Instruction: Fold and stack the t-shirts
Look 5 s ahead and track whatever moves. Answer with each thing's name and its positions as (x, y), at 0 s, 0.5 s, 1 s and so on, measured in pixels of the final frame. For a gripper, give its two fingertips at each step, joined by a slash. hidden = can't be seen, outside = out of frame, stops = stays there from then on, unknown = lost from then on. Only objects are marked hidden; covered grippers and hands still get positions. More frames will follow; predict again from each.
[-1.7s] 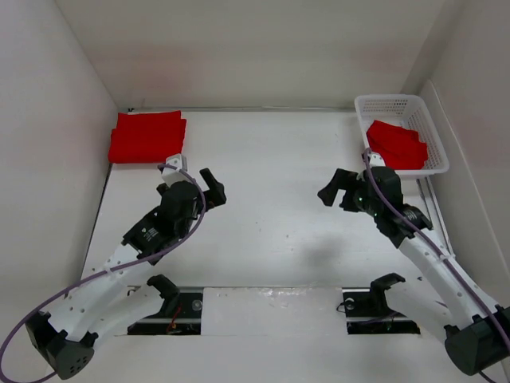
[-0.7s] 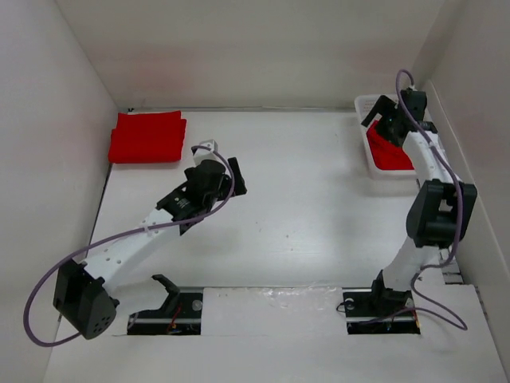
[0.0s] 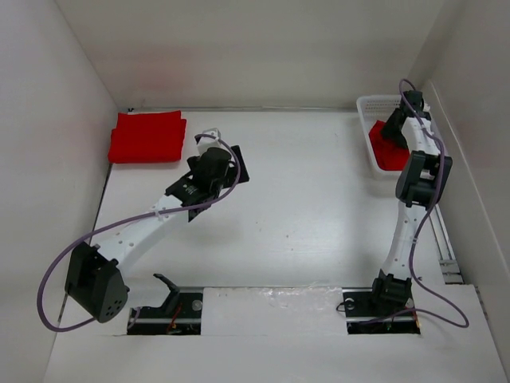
red t-shirt: (398, 148) (395, 142) (392, 137) (369, 122) (314, 128) (276, 170) (273, 184) stops
left gripper: (209, 152)/(237, 146) (199, 157)/(226, 149) (190, 162)/(216, 153) (184, 167)/(208, 156) (174, 171)/(197, 158) (169, 177)/(190, 162) (190, 185)/(210, 171) (224, 190)/(239, 179) (236, 187)/(247, 179) (240, 184)/(248, 177) (241, 182)/(244, 179)
right gripper: (383, 135)/(394, 141) (383, 124)/(391, 130) (383, 114)/(388, 118) (361, 88)/(363, 92) (308, 84)/(311, 89) (275, 146)/(284, 149) (283, 184)/(302, 186) (314, 179)/(332, 185) (314, 172)/(332, 178) (304, 164)/(321, 170) (304, 166)/(314, 171)

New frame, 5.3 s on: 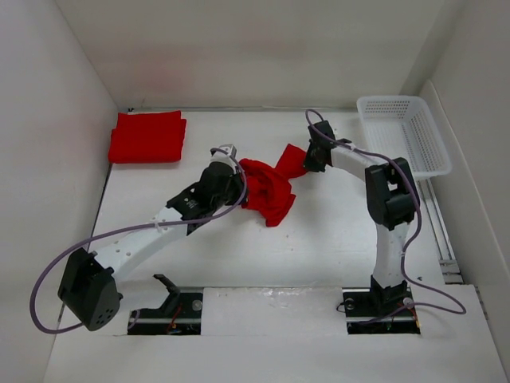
red t-shirt: (273, 184) (290, 160) (295, 153) (293, 175) (281, 157) (317, 207) (316, 223) stops
left gripper: (238, 176)/(241, 174) (219, 153)/(222, 151) (167, 150)/(170, 147) (137, 156)/(140, 153) (130, 152)/(133, 149) (180, 152)/(184, 148) (183, 156)/(198, 143) (215, 117)/(238, 110) (255, 151)/(274, 150) (261, 160)/(274, 160) (262, 162)/(266, 162)
right gripper: (305, 167)/(309, 169) (346, 130)/(349, 134) (419, 123)/(421, 127) (462, 131)/(465, 134) (483, 136)/(486, 139) (408, 109)/(410, 113) (319, 125)/(334, 129) (315, 162)/(333, 169) (321, 191)/(339, 200) (324, 197)/(342, 206) (325, 203)/(343, 213)

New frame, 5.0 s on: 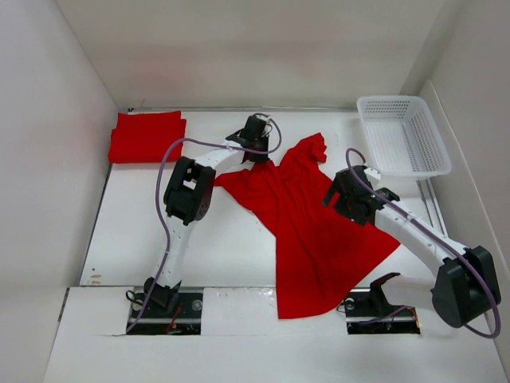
red t-shirt: (315, 224) (313, 224) (309, 216) (298, 190) (287, 170) (288, 169) (288, 169) (287, 169) (284, 167) (279, 157) (288, 156)
left gripper: (262, 162)/(266, 162) (253, 153)/(256, 151) (238, 153)/(242, 151) (217, 166)/(220, 164) (211, 170)/(214, 168) (211, 173)/(214, 171) (213, 175)/(216, 172) (212, 175)/(216, 172) (211, 172)/(214, 170) (190, 149)/(193, 146) (104, 109)/(107, 106)
right gripper: (325, 203)/(343, 213) (328, 212)/(346, 222) (317, 208)/(339, 216) (297, 171)/(322, 175) (298, 144)/(320, 147) (320, 176)/(340, 180) (329, 216)/(350, 224) (334, 223)/(349, 230) (342, 212)/(346, 215) (365, 154)/(367, 159) (426, 108)/(428, 113)

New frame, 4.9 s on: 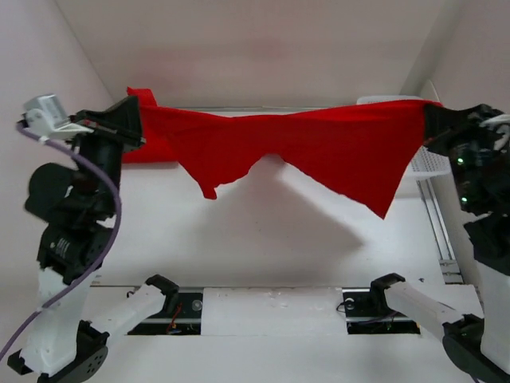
red t-shirt: (293, 144) (271, 199) (263, 238) (254, 222) (253, 212) (253, 212) (256, 217) (258, 221) stops
left gripper: (134, 101)/(138, 97) (1, 139)/(1, 136) (55, 99)/(61, 97) (169, 126)/(173, 124) (210, 118)/(214, 116) (204, 132)/(208, 129) (206, 166)/(210, 163) (206, 190)/(210, 186) (201, 197)/(207, 192) (198, 205)/(212, 194) (198, 203)/(216, 189)
right gripper: (426, 108)/(428, 113) outside (442, 139)/(445, 143) (344, 143)/(347, 146) (322, 133)/(325, 135) (325, 134)/(329, 137) (331, 139)/(334, 141) (334, 145)/(338, 147) (334, 151)/(341, 153) (330, 156)/(346, 158) (322, 160)/(344, 162)

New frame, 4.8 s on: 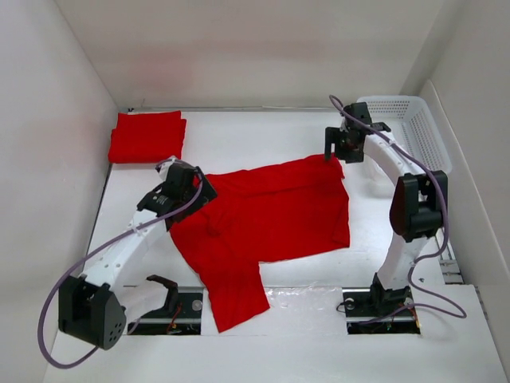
left gripper: (197, 210)/(215, 195) (199, 191)/(218, 178) (196, 180)/(214, 168) (188, 180)/(204, 169) (185, 181)/(201, 169) (183, 182)/(196, 172) (179, 184)/(189, 177) (176, 186)/(182, 181) (178, 188)/(192, 179) (181, 189)/(204, 173) (185, 185)/(216, 164)
right gripper: (328, 159)/(349, 161) (311, 161)/(335, 164) (306, 161)/(330, 165) (311, 159)/(334, 165) (311, 159)/(334, 165) (312, 159)/(335, 166) (312, 159)/(335, 166) (312, 158)/(335, 166) (307, 157)/(331, 165) (299, 155)/(325, 163) (295, 152)/(321, 162)

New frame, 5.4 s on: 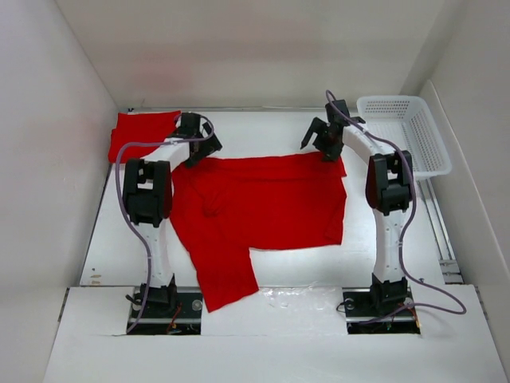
left gripper: (189, 166)/(220, 148) (197, 149)/(227, 137) (209, 165)/(240, 161) (198, 206)/(224, 193) (202, 210)/(219, 201) (202, 205)/(211, 199) (208, 205)/(218, 199) (205, 202)/(212, 198) (200, 197)/(209, 192) (203, 195)/(216, 186) (205, 192)/(220, 182)
right gripper: (302, 148)/(327, 160) (308, 136)/(333, 146) (303, 152)/(323, 155) (316, 172)/(335, 176) (321, 174)/(339, 179) (323, 174)/(341, 179) (314, 180)/(333, 184) stops

